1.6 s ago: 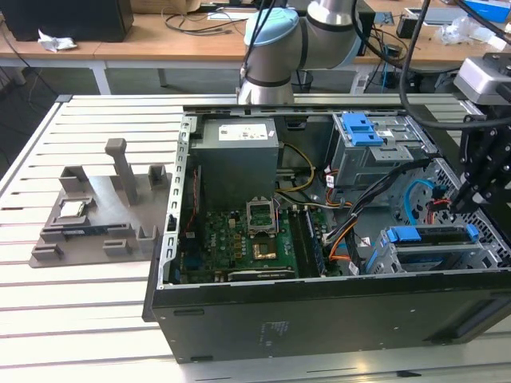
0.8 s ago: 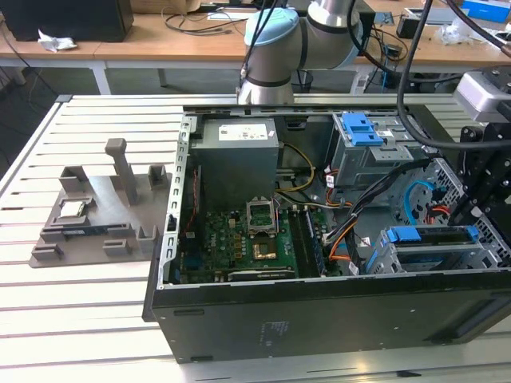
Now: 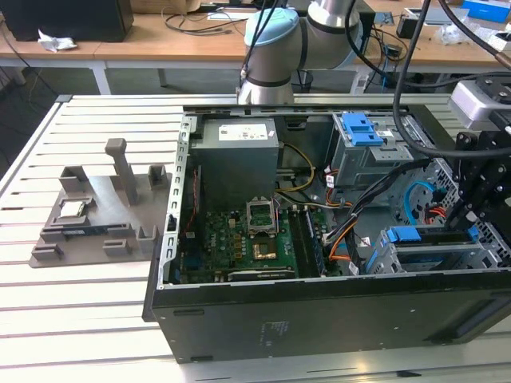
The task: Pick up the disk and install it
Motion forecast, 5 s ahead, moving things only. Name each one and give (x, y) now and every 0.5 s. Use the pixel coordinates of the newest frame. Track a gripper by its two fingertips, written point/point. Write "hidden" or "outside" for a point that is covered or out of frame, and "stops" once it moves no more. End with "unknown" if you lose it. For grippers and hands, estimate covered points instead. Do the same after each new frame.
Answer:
black robot gripper: (446, 226)/(449, 231) (443, 225)/(446, 231) (441, 225)/(444, 231) (441, 226)/(444, 231) (440, 227)/(443, 233) (440, 228)/(443, 234) (440, 226)/(444, 234) (442, 220)/(448, 231) (453, 205)/(458, 215) (457, 198)/(463, 208) (456, 195)/(465, 210)

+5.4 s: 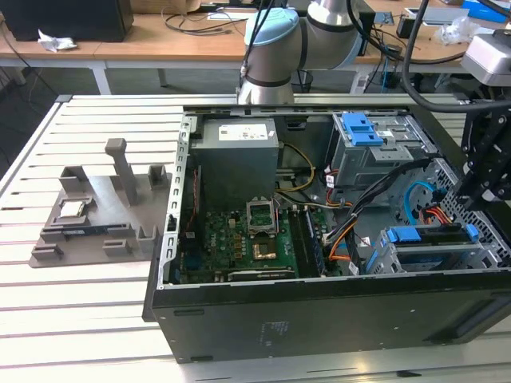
blue SATA data cable: (420, 199) (420, 199) (420, 199) (420, 200) (420, 202) (421, 205) stops
black robot gripper: (454, 192)/(469, 212) (440, 190)/(453, 207) (430, 192)/(440, 205) (430, 197)/(436, 205) (433, 202)/(436, 208) (436, 210)/(439, 216) (437, 215)/(440, 221) (438, 220)/(441, 225) (438, 224)/(442, 230) stops

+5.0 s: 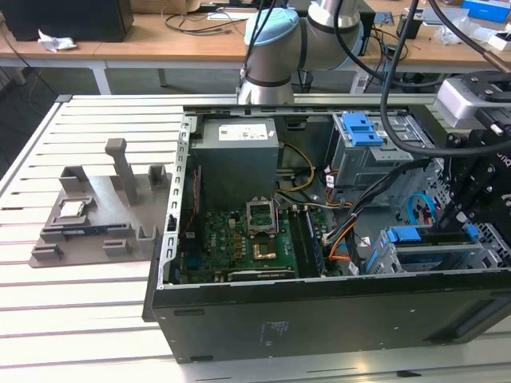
black robot gripper: (438, 226)/(441, 231) (438, 228)/(441, 233) (438, 228)/(442, 234) (438, 229)/(442, 235) (436, 226)/(439, 232) (433, 225)/(437, 230) (431, 223)/(434, 229) (428, 221)/(432, 227) (429, 217)/(433, 224) (431, 213)/(436, 221) (433, 209)/(438, 218)

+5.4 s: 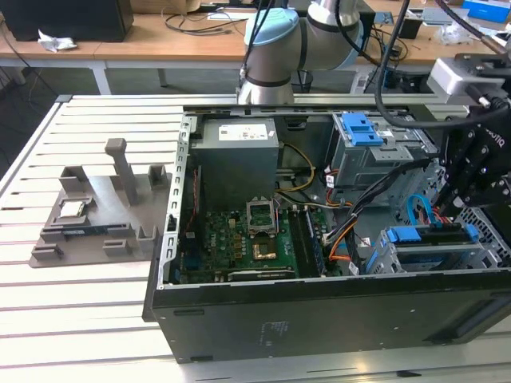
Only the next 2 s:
black robot gripper: (434, 205)/(440, 215) (441, 202)/(447, 213) (448, 200)/(454, 210) (454, 197)/(460, 207) (461, 194)/(467, 205)

